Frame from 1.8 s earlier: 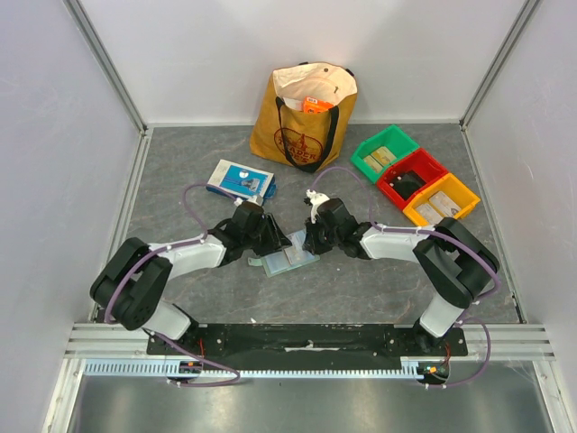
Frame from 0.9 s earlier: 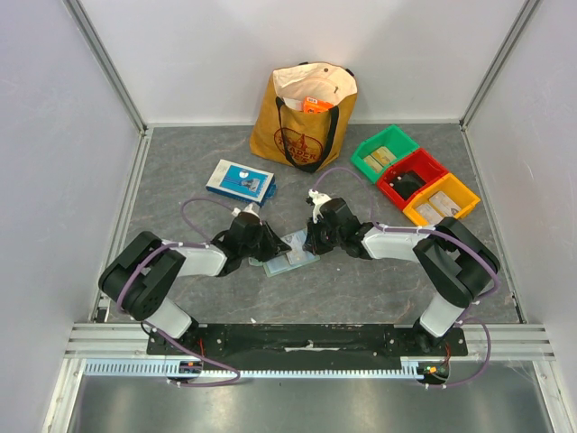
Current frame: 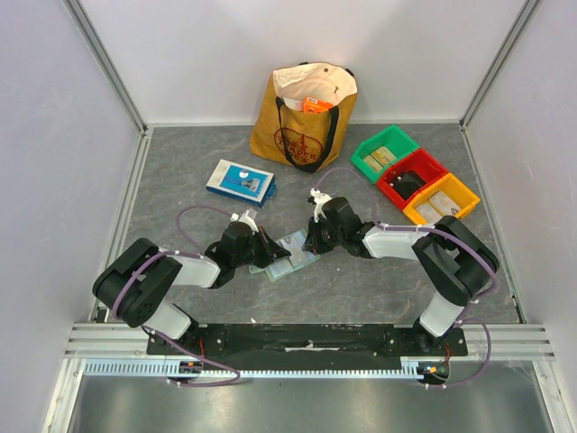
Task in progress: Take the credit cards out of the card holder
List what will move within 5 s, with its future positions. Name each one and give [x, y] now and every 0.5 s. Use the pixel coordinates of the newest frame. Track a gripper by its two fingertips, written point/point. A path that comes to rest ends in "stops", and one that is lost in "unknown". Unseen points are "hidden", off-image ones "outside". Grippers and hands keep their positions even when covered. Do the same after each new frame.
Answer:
silver credit card: [295, 251] [288, 254] [278, 259] [280, 255] [285, 254] [286, 265] [329, 243] [387, 209] [435, 197] [441, 204] [442, 206]
robot's left gripper: [290, 253]/[290, 253] [283, 258]/[283, 258] [273, 265]/[273, 265] [274, 260]/[274, 260] [280, 252]/[280, 252] [278, 265]/[278, 265] [271, 256]/[275, 261] [214, 223]/[243, 231] [188, 221]/[219, 221] stops
robot's right gripper: [304, 248]/[304, 248] [304, 248]/[304, 248] [304, 248]/[304, 248] [300, 241]/[307, 236] [299, 252]/[306, 235] [288, 256]/[288, 240] [290, 254]/[290, 254] [362, 202]/[362, 202] [450, 195]/[450, 195] [443, 199]/[443, 199] [438, 194]/[450, 208]

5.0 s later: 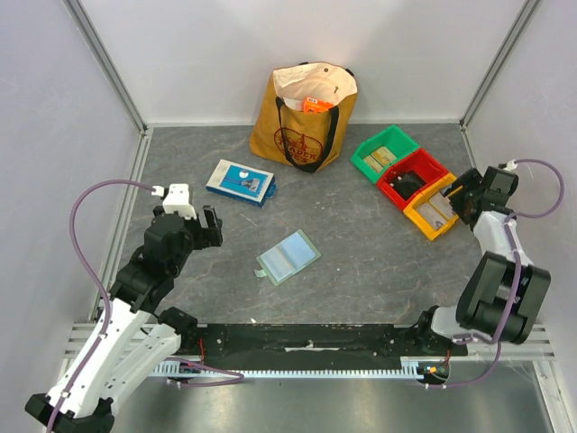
robot's left gripper: [189, 220]/[220, 220] [205, 226]/[234, 227] [231, 251]/[254, 247] [244, 274]/[261, 270] [253, 276]/[256, 275] [255, 275]/[255, 275] [255, 275]/[255, 275] [254, 277]/[254, 277] [246, 272]/[254, 270] [263, 257]/[265, 256] [266, 271]/[266, 271]
robot's right gripper: [441, 190]/[454, 207] [369, 185]/[391, 190] [287, 249]/[304, 238] [271, 274]/[285, 259] [275, 272]/[286, 259] [273, 272]/[284, 260] [279, 265]/[285, 259] [303, 241]/[308, 238] [297, 236]/[305, 231] [278, 250]/[282, 248] [283, 257]/[285, 256]

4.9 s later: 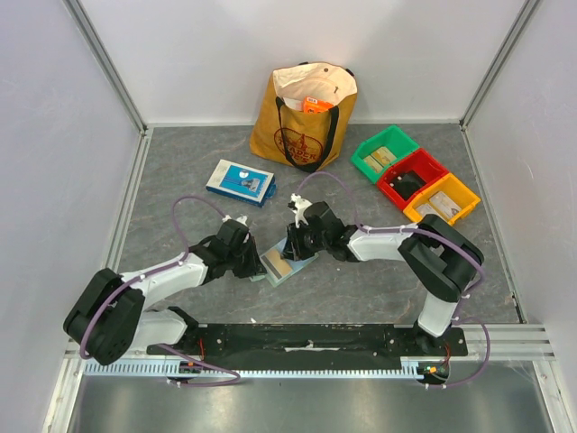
robot's left gripper: [265, 271]/[265, 271] [266, 270]/[266, 270] [266, 270]/[266, 270] [257, 268]/[258, 268] [244, 275]/[252, 273] [245, 279]/[250, 278] [250, 281]/[252, 280] [252, 281]/[252, 281] [252, 280]/[252, 280] [249, 281]/[249, 281] [239, 264]/[251, 261]
robot's right gripper: [282, 256]/[285, 255] [287, 259]/[287, 259] [283, 260]/[283, 260] [280, 264]/[284, 261] [265, 267]/[283, 251] [269, 270]/[287, 253] [268, 271]/[286, 254] [272, 268]/[290, 251] [275, 261]/[293, 245] [292, 242]/[311, 230] [298, 241]/[309, 235]

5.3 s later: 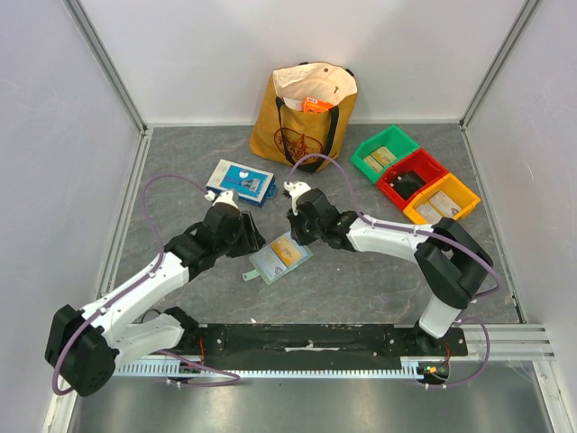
gold credit card: [286, 251] [287, 252] [287, 252] [286, 253] [284, 254] [279, 257] [270, 257] [267, 244] [270, 229] [280, 219] [310, 197]
robot's left gripper: [249, 245]/[264, 241] [266, 250]/[279, 245] [272, 252]/[283, 246] [277, 253]/[281, 250] [279, 251]/[279, 251] [275, 256]/[275, 256] [264, 258]/[264, 258] [261, 246]/[261, 246] [264, 233]/[264, 233] [264, 229]/[264, 229] [265, 234]/[265, 232]
robot's right gripper: [293, 236]/[295, 234] [295, 248]/[295, 248] [295, 249]/[295, 249] [296, 249]/[296, 249] [295, 249]/[295, 249] [294, 249]/[294, 249] [294, 250]/[296, 249] [288, 243]/[300, 244] [281, 243]/[286, 245] [279, 237]/[282, 239] [282, 233]/[282, 233]

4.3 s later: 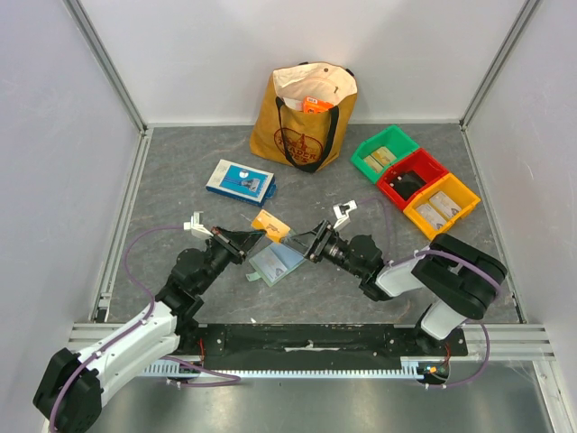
gold credit card: [270, 226] [300, 204] [330, 182] [367, 153] [380, 147] [386, 154] [385, 151] [383, 156] stops
robot's left gripper: [264, 230]/[264, 230] [265, 231]/[265, 231] [244, 224]/[254, 215] [214, 220]/[236, 211] [207, 223]/[231, 216] [206, 224]/[231, 217] [206, 225]/[231, 217] [206, 225]/[231, 218] [210, 228]/[234, 221] [235, 252]/[258, 247] [243, 279]/[262, 275]
robot's right gripper: [281, 240]/[284, 242] [279, 237]/[279, 237] [312, 208]/[312, 208] [373, 157]/[373, 157] [384, 150]/[384, 150] [389, 157]/[389, 157] [386, 152]/[386, 152] [386, 149]/[388, 152] [390, 146]/[404, 158] [312, 206]/[333, 201] [274, 266]/[288, 251]

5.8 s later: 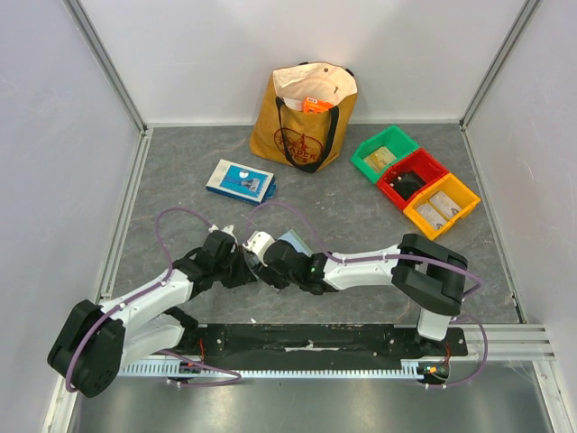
pale green card holder: [280, 257] [273, 251] stops
silver card with black stripe: [267, 262] [264, 259] [267, 249] [271, 244] [273, 245] [274, 245] [275, 245] [275, 247] [274, 248] stops
robot's left gripper: [254, 279]/[254, 279] [255, 279]/[255, 279] [255, 280]/[255, 280] [258, 283]/[258, 283] [254, 284]/[254, 284] [238, 271]/[246, 269] [244, 239]/[260, 234] [258, 246]/[270, 239] [261, 254]/[271, 245] [266, 254]/[270, 250] [267, 254]/[267, 254]
robot's right gripper: [268, 278]/[278, 263] [276, 267]/[277, 266] [282, 245]/[282, 245] [287, 246]/[287, 246] [282, 239]/[285, 236] [289, 253]/[292, 251] [286, 233]/[288, 232] [279, 240]/[280, 239] stops

